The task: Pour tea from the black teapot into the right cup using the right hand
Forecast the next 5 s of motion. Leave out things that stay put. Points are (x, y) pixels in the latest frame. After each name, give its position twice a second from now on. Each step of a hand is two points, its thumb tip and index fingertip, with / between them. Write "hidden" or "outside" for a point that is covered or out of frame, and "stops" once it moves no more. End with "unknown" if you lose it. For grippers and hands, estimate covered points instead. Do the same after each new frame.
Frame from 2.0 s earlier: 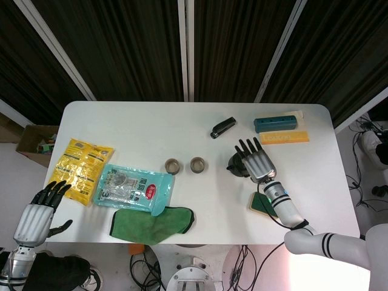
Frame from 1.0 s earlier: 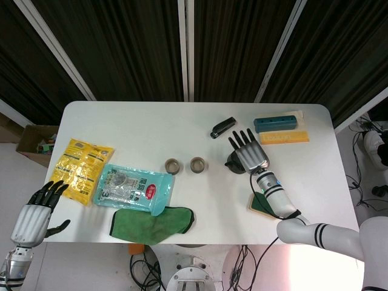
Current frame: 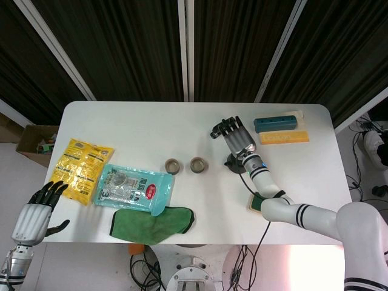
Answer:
right robot hand: (230, 151)/(218, 127) (235, 155)/(225, 132) (241, 160)/(229, 139) (240, 163)/(224, 141) (244, 170)/(229, 148) (247, 174)/(233, 152) (245, 175)/(233, 154) (246, 176)/(235, 155) (247, 178)/(237, 156) stops

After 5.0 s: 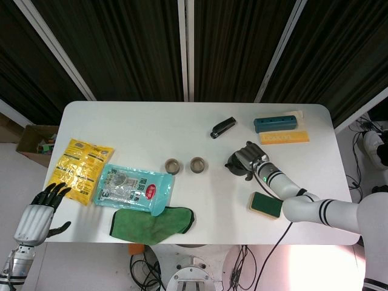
black teapot: (239, 163) (239, 164) (244, 167) (247, 165) (251, 164) (248, 162) (247, 162) (246, 162) (246, 162) (240, 154) (232, 150)
right robot hand: (246, 179)/(238, 158) (247, 177)/(239, 158) (246, 170)/(242, 156) (245, 165)/(244, 154) (244, 160)/(246, 152) (241, 158)/(243, 151) (239, 158)/(242, 151) (239, 158)/(242, 151) (239, 158)/(242, 151) (234, 151)/(237, 144) (225, 146)/(229, 139)

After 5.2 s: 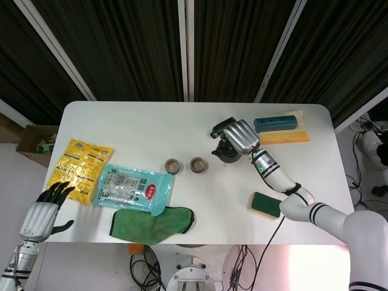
black teapot: (229, 149) (221, 153) (217, 153) (216, 152) (215, 152) (213, 151) stops
left robot hand: (73, 221)/(75, 187) (72, 220)/(73, 187) (70, 221)/(70, 187) (68, 221)/(68, 187) (67, 221)/(67, 187) (66, 221)/(66, 188) stops
right robot hand: (221, 145)/(225, 138) (213, 148)/(215, 140) (207, 150)/(209, 142) (205, 149)/(207, 142) (204, 150)/(205, 143) (201, 152)/(202, 145) (199, 153)/(199, 146) stops

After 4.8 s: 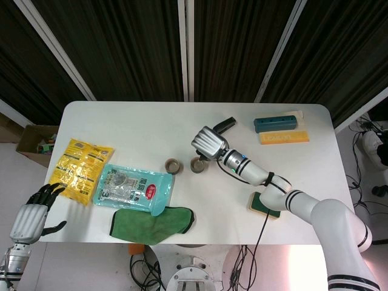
black teapot: (213, 149) (213, 149) (213, 149) (212, 149) (212, 149) (211, 148) (212, 147) (231, 155) (258, 165) (262, 169) (260, 169)
left robot hand: (65, 221)/(64, 188) (65, 222)/(64, 189) (67, 222)/(65, 189) (67, 222)/(65, 189) (65, 221)/(64, 188) (66, 221)/(65, 188) (67, 221)/(66, 188) (71, 221)/(71, 187) stops
right robot hand: (199, 153)/(199, 147) (198, 154)/(198, 147) (198, 154)/(198, 147) (197, 154)/(197, 148) (197, 154)/(197, 147) (198, 149)/(199, 142) (204, 142)/(207, 135) (229, 146)/(232, 138) (256, 157)/(259, 149) (259, 161)/(263, 153) (258, 162)/(262, 154)

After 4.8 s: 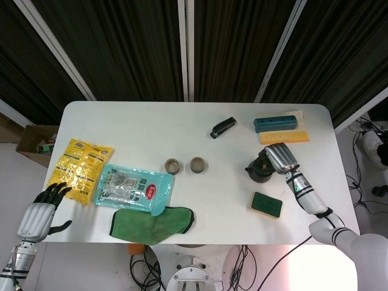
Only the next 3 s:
right robot hand: (258, 161)/(262, 153) (257, 162)/(261, 154) (251, 166)/(259, 154) (246, 170)/(258, 155) (246, 171)/(258, 155) (255, 177)/(263, 146) (263, 181)/(267, 139)

